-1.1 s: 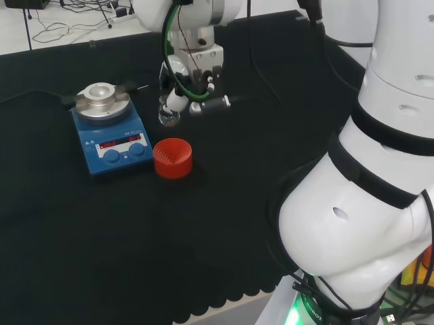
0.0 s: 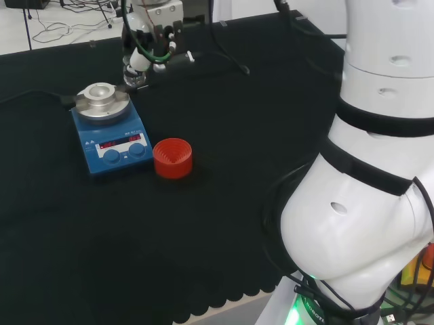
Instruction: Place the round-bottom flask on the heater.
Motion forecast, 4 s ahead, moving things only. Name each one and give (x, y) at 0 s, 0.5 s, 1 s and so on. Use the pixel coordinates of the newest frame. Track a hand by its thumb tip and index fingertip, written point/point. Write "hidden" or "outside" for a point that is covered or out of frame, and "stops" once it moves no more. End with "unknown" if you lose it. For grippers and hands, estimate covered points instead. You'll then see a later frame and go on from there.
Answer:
clear round-bottom flask: (134, 74) (117, 73) (103, 74) (96, 80) (97, 82) stops
five-fingered robot hand: (130, 70)/(127, 60) (114, 70)/(109, 60) (99, 70)/(94, 61) (93, 75)/(88, 66) (94, 76)/(89, 67) (95, 77)/(91, 69) (96, 80)/(91, 69) (95, 81)/(90, 65) (95, 82)/(89, 61)

